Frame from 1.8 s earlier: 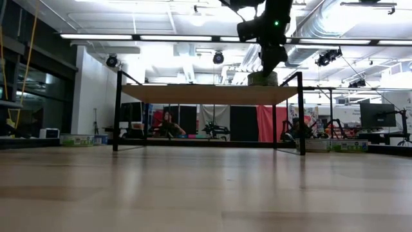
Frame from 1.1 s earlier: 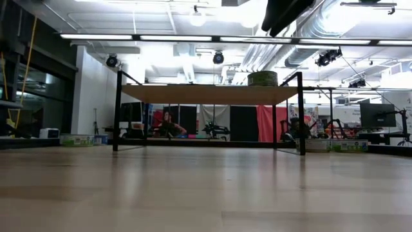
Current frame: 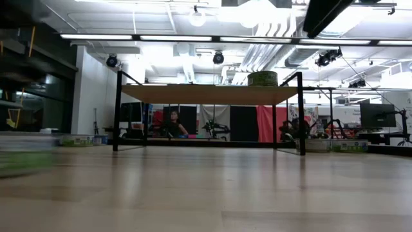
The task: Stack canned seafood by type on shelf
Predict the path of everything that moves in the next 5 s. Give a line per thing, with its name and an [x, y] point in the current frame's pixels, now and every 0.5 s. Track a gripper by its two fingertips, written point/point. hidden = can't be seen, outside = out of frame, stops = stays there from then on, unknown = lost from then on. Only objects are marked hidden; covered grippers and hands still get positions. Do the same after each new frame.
green-label tuna can: [6, 155] [118, 158] [118, 158] [115, 158] [99, 152] [81, 131] [70, 126] [66, 155] [59, 166] [52, 165] [80, 163]
robot's left gripper: outside [151, 91]/[151, 91] [11, 83]/[10, 83] [99, 80]/[99, 80] [62, 118]/[62, 117] [69, 134]/[69, 134] [64, 130]/[64, 130] [10, 50]/[10, 50] [70, 112]/[70, 112] outside outside
robot's right gripper: [306, 33]/[310, 38] [338, 30]/[337, 49] [242, 111]/[243, 113] [178, 173]/[178, 173] [155, 168]/[155, 168] [116, 75]/[116, 75] [144, 48]/[144, 48] [206, 122]/[206, 122] [176, 144]/[176, 144] [172, 144]/[172, 144] [174, 181]/[174, 181]

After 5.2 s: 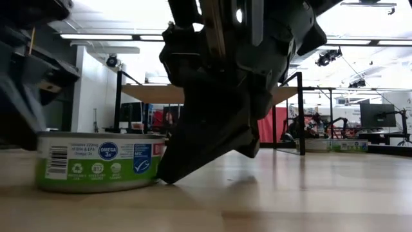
green-label tuna can: [100, 162] [83, 121] [88, 119] [81, 120] [86, 124] [91, 125] [98, 128] [120, 140] [123, 150] [123, 150] [120, 147]
robot's left gripper: [32, 124]/[32, 124] [43, 137]/[43, 137] [67, 134]/[66, 134] [47, 147]/[47, 147] [61, 138]/[61, 138] [56, 139]/[56, 139] [105, 108]/[105, 108] [46, 14]/[46, 14] [59, 60]/[58, 60] [104, 99]/[104, 99] [90, 125]/[90, 125]
robot's right gripper: [161, 181]/[161, 181] [108, 90]/[108, 90] [100, 82]/[100, 82] [99, 83]/[99, 83] [96, 77]/[96, 77] [113, 55]/[113, 55] [148, 64]/[148, 64] [148, 60]/[148, 60] [147, 93]/[159, 103] [183, 155]/[183, 155] [163, 158]/[163, 158]

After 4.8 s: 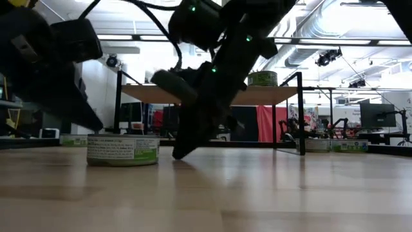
green-label tuna can: [123, 150] [116, 142] [97, 127] [103, 127] [119, 128] [129, 128] [143, 91] [157, 54] [199, 37] [222, 68] [227, 83]
robot's left gripper: [96, 115]/[96, 115] [80, 137]/[80, 137] [78, 137]/[78, 137] [37, 153]/[37, 153] outside outside [7, 70]/[7, 70] outside outside outside outside
robot's right gripper: [175, 156]/[175, 156] [141, 128]/[141, 128] [122, 91]/[122, 91] [135, 49]/[135, 49] [144, 56]/[145, 73] [148, 82]/[136, 88] [143, 117]/[131, 116] [156, 63]/[153, 69] [212, 19]/[215, 17] [221, 76]/[221, 70] [232, 86]/[231, 78]

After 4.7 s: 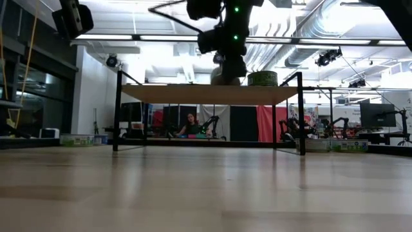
green-label tuna can: [225, 81] [227, 85] [229, 88] [230, 89] [230, 89] [230, 89] [230, 89] [230, 89] [230, 89] [230, 89] hidden
green-label tuna can: hidden hidden hidden hidden hidden hidden hidden [376, 172] [269, 161] [183, 152] [177, 150]
robot's left gripper: outside outside outside outside outside outside outside [109, 26]/[109, 26] [138, 81]/[138, 81] [157, 68]/[157, 68] [151, 117]/[151, 117]
robot's right gripper: [228, 81]/[227, 75] [235, 90]/[234, 82] [231, 65]/[233, 62] [333, 58]/[320, 70] outside outside outside [303, 155]/[303, 155] [216, 100]/[216, 100] [239, 143]/[239, 143] [222, 164]/[222, 164]

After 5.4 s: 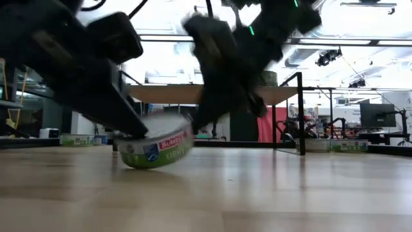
green-label tuna can: [155, 140] [151, 129] [152, 129] [152, 129] [152, 129] [151, 129] [154, 129] [233, 120] [324, 89] [266, 49] [226, 53]
robot's left gripper: [136, 136]/[136, 136] [98, 150]/[97, 150] [24, 116]/[24, 116] [17, 109]/[17, 109] [62, 117]/[62, 116] [63, 121]/[63, 121] [73, 123]/[73, 123] [60, 125]/[60, 125] [67, 102]/[67, 102] [73, 101]/[73, 101] [69, 101]/[69, 101]
robot's right gripper: [188, 127]/[188, 127] [164, 74]/[164, 74] [159, 50]/[161, 53] [157, 63]/[182, 86] [147, 87]/[188, 112] [141, 81]/[183, 110] [116, 108]/[166, 131] [212, 115]/[226, 116] [366, 101]/[375, 100] [239, 15]/[242, 25] [222, 51]/[225, 58]

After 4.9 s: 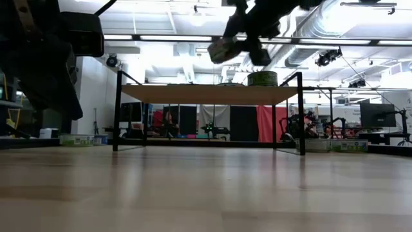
green-label tuna can: [225, 50] [229, 67] [231, 74] [230, 74] [230, 75] [227, 74] [227, 75] [228, 72] [228, 74] [227, 77] [227, 78]
robot's left gripper: [73, 101]/[73, 101] [18, 100]/[18, 100] [7, 99]/[7, 99] [7, 99]/[7, 99] [7, 99]/[7, 99] [7, 99]/[7, 99] [7, 99]/[7, 99] [7, 99]/[7, 99] [7, 99]/[7, 99] [4, 100]/[3, 99] [28, 100]/[28, 100]
robot's right gripper: [222, 45]/[225, 53] [225, 67]/[228, 75] [227, 70]/[231, 78] [228, 72]/[232, 79] [226, 70]/[232, 83] [216, 62]/[225, 80] [217, 64]/[226, 80] [221, 57]/[233, 71] [217, 67]/[231, 80] [218, 62]/[234, 76] [203, 51]/[216, 67]

